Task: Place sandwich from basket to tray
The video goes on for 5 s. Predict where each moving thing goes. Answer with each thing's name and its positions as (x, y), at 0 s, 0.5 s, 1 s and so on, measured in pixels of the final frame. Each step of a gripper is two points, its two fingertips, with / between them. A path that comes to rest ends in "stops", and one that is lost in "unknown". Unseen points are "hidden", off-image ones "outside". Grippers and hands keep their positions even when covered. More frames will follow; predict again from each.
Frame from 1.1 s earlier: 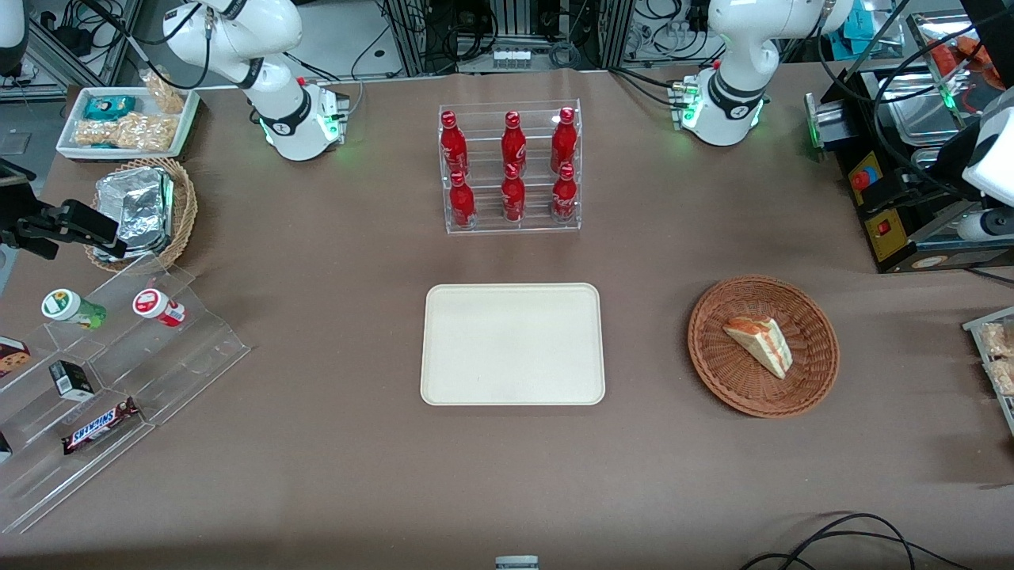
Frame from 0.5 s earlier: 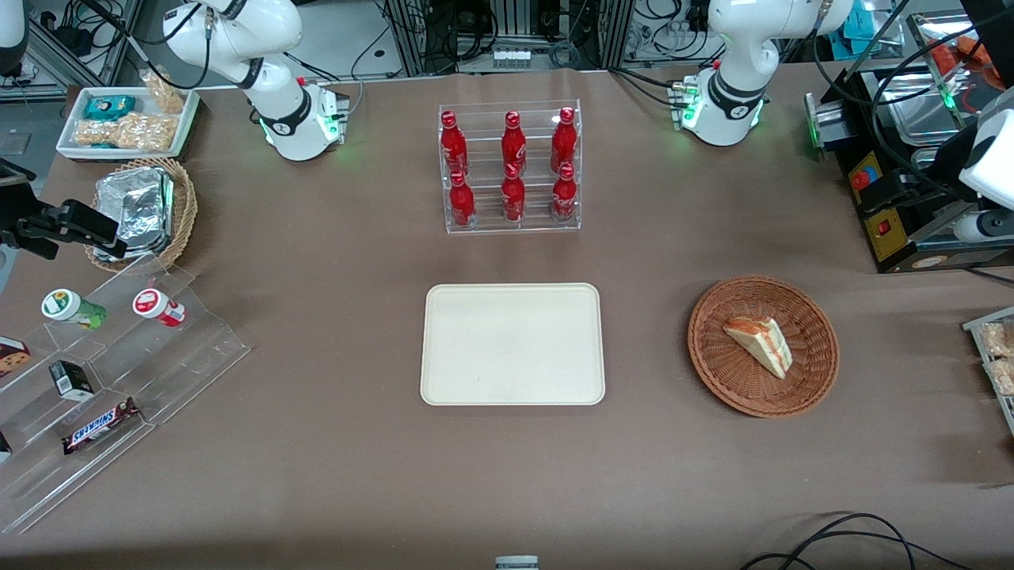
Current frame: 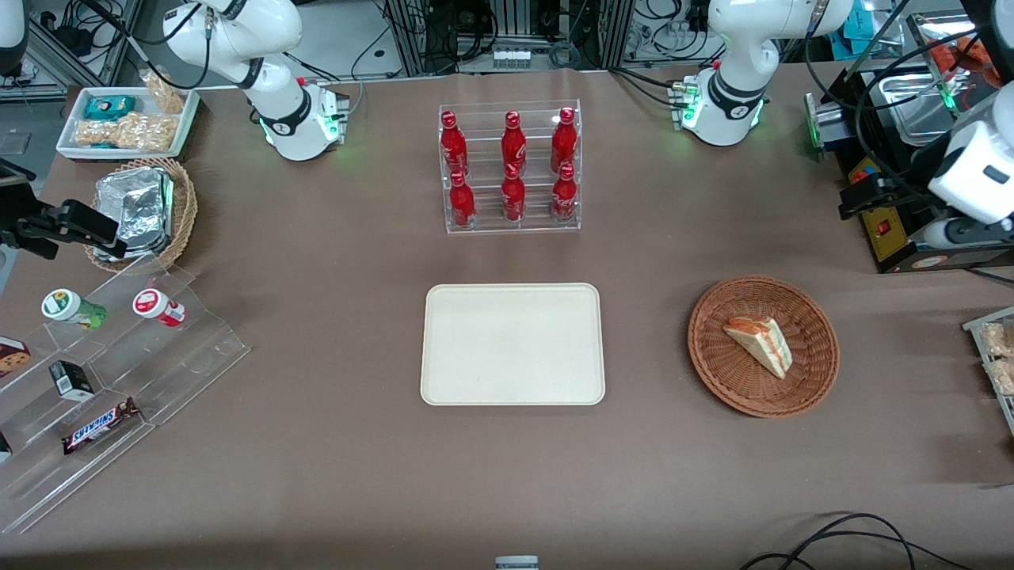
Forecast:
triangular sandwich: (760, 344) (760, 344) (760, 344) (757, 342) (732, 330) (707, 318) (605, 334) (516, 348) (507, 349) stops
gripper: (844, 213)/(908, 206) (797, 272)/(851, 265) (763, 337)/(797, 309) (751, 351)/(774, 316) (764, 319)/(773, 307) (708, 310)/(714, 305) (585, 325)/(592, 323) (515, 324)/(522, 323) (502, 329)/(518, 328) (502, 324)/(546, 316) (581, 281)/(632, 260)

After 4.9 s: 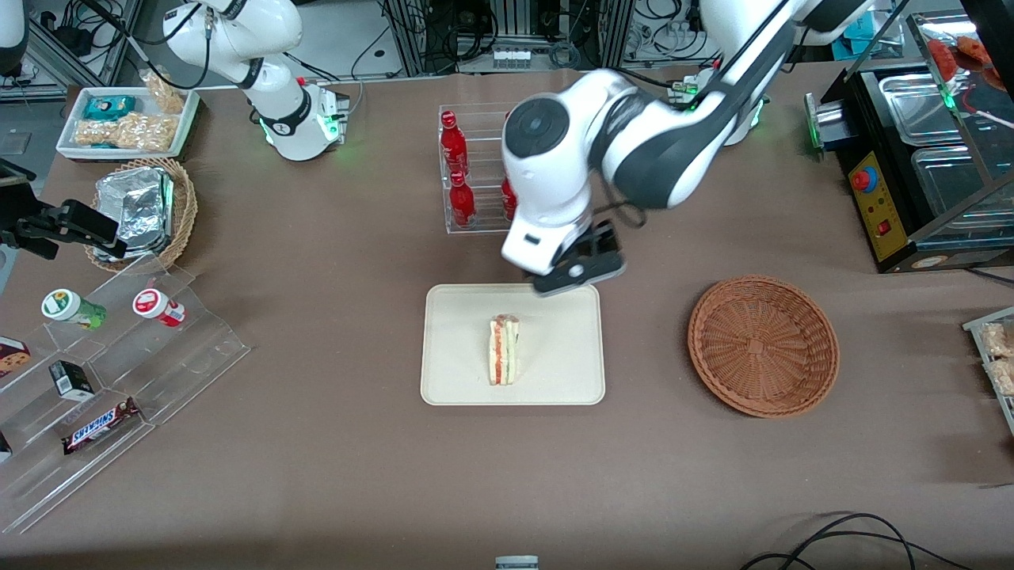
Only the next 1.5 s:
gripper: (550, 281)/(601, 264) (668, 302)/(718, 280) (729, 272)/(784, 254) (832, 238)/(896, 231)

